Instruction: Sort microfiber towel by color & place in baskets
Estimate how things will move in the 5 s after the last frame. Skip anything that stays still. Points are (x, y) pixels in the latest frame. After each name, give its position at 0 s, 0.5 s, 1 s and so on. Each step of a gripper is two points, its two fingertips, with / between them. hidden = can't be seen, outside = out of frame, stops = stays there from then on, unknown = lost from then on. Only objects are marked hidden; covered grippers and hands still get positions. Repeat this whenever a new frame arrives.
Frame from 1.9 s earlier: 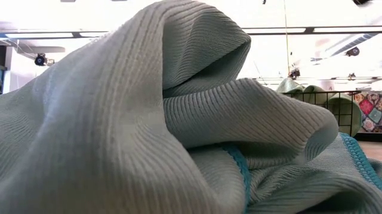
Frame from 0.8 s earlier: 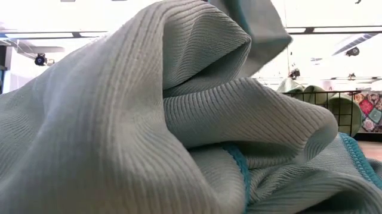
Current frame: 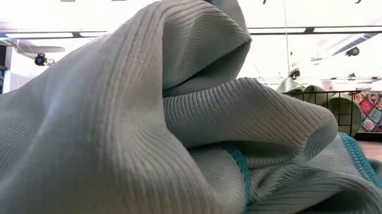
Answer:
blue microfiber towel 1: (214, 31) (218, 21) (215, 21) (214, 21) (214, 21) (213, 21) (207, 22) (192, 24) (168, 29) (137, 34) (114, 37)
robot's left gripper: outside outside outside outside outside outside outside outside outside outside (105, 7)/(105, 7)

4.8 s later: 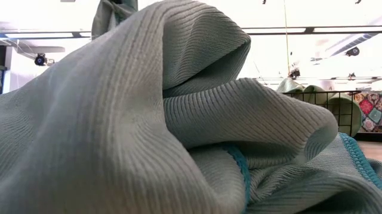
blue microfiber towel 1: (117, 37) (109, 37) hidden hidden hidden hidden hidden hidden hidden hidden hidden
robot's left gripper: (116, 2)/(116, 2) (105, 7)/(105, 7) (105, 15)/(109, 16) (113, 17)/(117, 15) (94, 13)/(93, 4) (67, 35)/(66, 26) (50, 62)/(48, 54) (46, 103)/(46, 98) (56, 99)/(56, 94) (47, 91)/(44, 81) (28, 111)/(27, 103)
robot's right gripper: outside outside outside outside outside outside outside outside outside (228, 3)/(232, 5) (228, 3)/(232, 5)

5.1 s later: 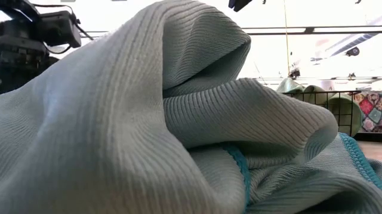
blue microfiber towel 2: hidden hidden hidden hidden hidden hidden hidden (124, 56) (149, 38) (153, 27) (131, 27)
robot's left gripper: (23, 116)/(23, 109) (42, 122)/(46, 118) (29, 135)/(34, 133) (24, 144)/(29, 143) (36, 143)/(38, 143) (40, 139)/(40, 139) (104, 75)/(104, 74) (129, 22)/(130, 21) outside outside outside

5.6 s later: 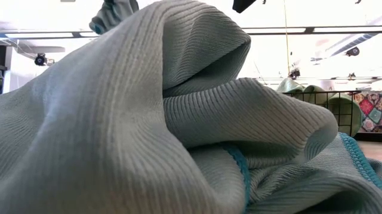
blue microfiber towel 2: (116, 30) (110, 39) hidden hidden hidden hidden hidden hidden hidden hidden hidden
robot's left gripper: (108, 3)/(108, 3) (103, 17)/(103, 17) (102, 17)/(105, 18) (101, 18)/(108, 19) (115, 20)/(119, 16) outside outside outside (141, 6)/outside outside outside
robot's right gripper: (232, 5)/(235, 7) (232, 5)/(235, 7) (232, 5)/(235, 7) (232, 5)/(235, 7) (232, 5)/(235, 7) (231, 4)/(235, 6) (231, 4)/(234, 6) (232, 5)/(235, 7) (238, 7)/(241, 9) (250, 11)/(253, 13) (262, 10)/(264, 11)

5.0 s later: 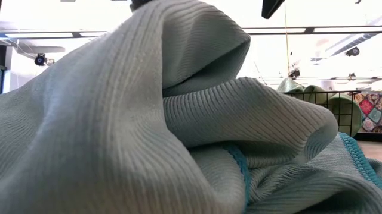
blue microfiber towel 3: (176, 128) (176, 128) (176, 128) (176, 128) (179, 140) (183, 153) (177, 131) (177, 90) (177, 53) (159, 40) (132, 42)
robot's left gripper: outside (152, 2)/outside (152, 38)/(139, 2) (168, 64)/(152, 26) (162, 167)/(146, 156) (166, 177)/(157, 172) (166, 121)/(166, 120) outside outside outside (135, 3)/(135, 3)
robot's right gripper: (262, 10)/(264, 11) (264, 2)/(266, 4) (265, 2)/(267, 3) (266, 1)/(269, 3) (268, 0)/(270, 3) (268, 0)/(270, 3) (267, 1)/(270, 3) (266, 2)/(269, 4) (264, 3)/(266, 6) (259, 2)/(261, 5) (257, 2)/(259, 4)

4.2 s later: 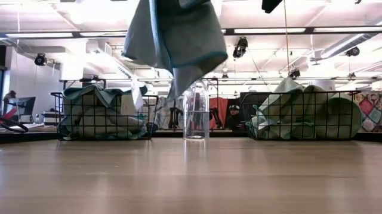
blue microfiber towel 3: (175, 39) (148, 41) (123, 44) (116, 58) (118, 90) (118, 107) stops
robot's left gripper: outside outside (126, 8)/(126, 8) (119, 18)/(120, 19) (117, 21)/(121, 22) (121, 24)/(125, 23) outside outside outside outside outside

